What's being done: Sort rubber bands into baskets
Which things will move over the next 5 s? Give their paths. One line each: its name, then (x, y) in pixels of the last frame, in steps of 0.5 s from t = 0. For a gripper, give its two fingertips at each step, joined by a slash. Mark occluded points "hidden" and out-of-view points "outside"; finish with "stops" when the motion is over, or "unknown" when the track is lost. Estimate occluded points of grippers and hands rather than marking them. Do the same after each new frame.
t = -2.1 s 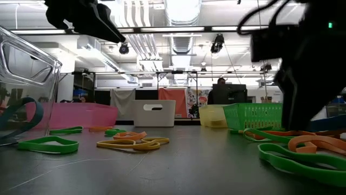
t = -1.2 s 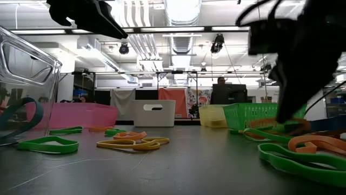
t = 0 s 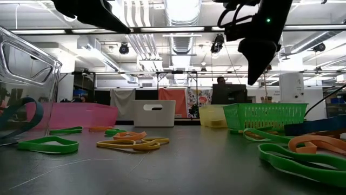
green rubber band: (115, 132) (115, 132) (115, 132) (115, 132) (115, 132) (115, 132) (116, 133) (125, 119) (137, 98) hidden hidden
left gripper: (125, 34)/(130, 32) (119, 30)/(125, 28) (118, 54)/(130, 56) (121, 94)/(131, 92) (125, 119)/(136, 114) (119, 129)/(130, 126) (117, 131)/(124, 130) (126, 118)/(130, 117) (142, 93)/(145, 92) (150, 87)/(152, 86) (150, 76)/(152, 75)
right gripper: (251, 85)/(249, 84) (228, 61)/(223, 58) (210, 44)/(206, 39) (215, 35)/(211, 30) (217, 40)/(213, 35) (217, 41)/(213, 36) (216, 41)/(212, 36) (216, 41)/(212, 36) (216, 41)/(211, 36) (215, 41)/(211, 36) (218, 47)/(214, 41)

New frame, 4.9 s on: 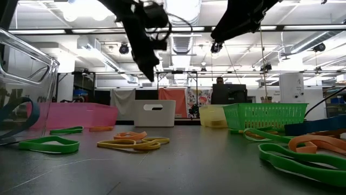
green rubber band: (270, 136) (270, 136) (270, 136) (270, 136) (270, 136) (270, 136) (270, 131) (218, 61) (170, 50) (172, 71) (168, 85)
left gripper: (151, 82)/(154, 81) (144, 51)/(148, 49) (131, 17)/(134, 14) (129, 17)/(132, 14) (128, 16)/(131, 13) (133, 21)/(136, 18) (136, 22)/(139, 19) (136, 22)/(139, 19) (123, 14)/(125, 11) (115, 29)/(118, 26) (116, 29)/(120, 26)
right gripper: (215, 41)/(211, 36) (229, 73)/(226, 60) (303, 88)/(285, 99) (283, 96)/(273, 97) (271, 114)/(265, 111) (264, 138)/(260, 132) (259, 139)/(255, 135) (205, 57)/(202, 54) (163, 44)/(160, 41) (161, 64)/(159, 62) (160, 80)/(157, 78)

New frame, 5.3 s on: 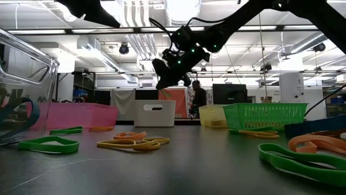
left gripper: (117, 29)/(121, 26) (118, 29)/(121, 27) (118, 30)/(121, 27) (119, 32)/(122, 29) (119, 34)/(123, 31) (119, 73)/(123, 69) (113, 97)/(119, 97) (107, 118)/(112, 119) (106, 130)/(109, 130) (107, 124)/(110, 124) (107, 119)/(110, 119)
right gripper: (159, 90)/(156, 88) (161, 86)/(157, 83) (163, 82)/(157, 79) (171, 66)/(166, 61) (183, 42)/(181, 35) (183, 53)/(181, 45) (183, 53)/(181, 46) (183, 54)/(181, 47) stops

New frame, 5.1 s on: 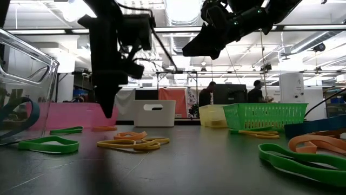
orange rubber band: (104, 128) (104, 128) (104, 128) (121, 98) (133, 79) (137, 77) (159, 78) (213, 80) hidden hidden hidden
left gripper: (107, 118)/(110, 118) (106, 126)/(109, 126) (104, 132)/(107, 132) (120, 95)/(123, 94) (132, 71)/(135, 70) (135, 69)/(138, 67) (136, 69)/(140, 68) (138, 70)/(141, 68) (138, 68)/(143, 67) stops
right gripper: (184, 56)/(182, 49) (184, 56)/(182, 49) (184, 56)/(182, 49) (182, 57)/(180, 53) (170, 62)/(167, 58) (149, 75)/(146, 71) (163, 84)/(160, 81) (211, 78)/(208, 76) (244, 85)/(240, 83) (265, 91)/(261, 89) (269, 70)/(264, 68)

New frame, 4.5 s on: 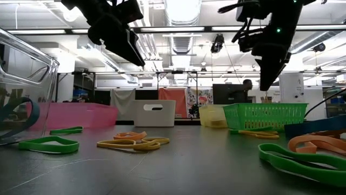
wide blue rubber band: (319, 126) (319, 126) (319, 126) (319, 126) (318, 118) (310, 98) (244, 62) (182, 35) (142, 39) hidden (8, 10)
left gripper: (138, 66)/(145, 66) (137, 67)/(144, 66) (139, 64)/(146, 63) (138, 66)/(146, 65) (141, 63)/(148, 62) (152, 47)/(158, 46) (170, 37)/(174, 35) (178, 28)/(181, 26) (150, 24)/(154, 21) (88, 9)/(93, 8) (24, 3)/(30, 1)
right gripper: (265, 91)/(261, 89) (269, 70)/(264, 68) (345, 106)/(345, 100) (345, 123)/(345, 120) (340, 109)/(338, 107) (306, 65)/(302, 63) (244, 33)/(241, 30) (195, 9)/(192, 4) (195, 12)/(193, 4) (195, 16)/(193, 7) (196, 23)/(194, 15)

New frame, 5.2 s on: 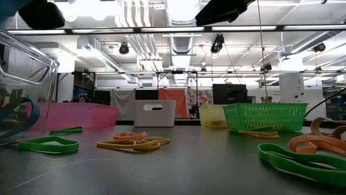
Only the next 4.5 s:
wide blue rubber band: (8, 10) (8, 101) (11, 121) stops
green rubber band: (49, 145) (49, 145) (49, 145) (49, 145) (49, 145) (49, 145) (54, 143) (58, 141) (63, 139) (122, 86)
left gripper: (4, 4)/(10, 2) (1, 17)/(2, 12) (3, 28)/(28, 44) (74, 37)/(90, 40) (89, 25)/(101, 28) (86, 5)/(98, 10) outside outside outside (76, 23)/(88, 25)
right gripper: (197, 26)/(195, 18) (197, 26)/(195, 18) (197, 26)/(195, 18) (199, 30)/(196, 21) (176, 55)/(171, 47) (119, 78)/(105, 72) (107, 96)/(95, 91) (94, 114)/(86, 110) (82, 132)/(76, 129) (128, 81)/(124, 79)

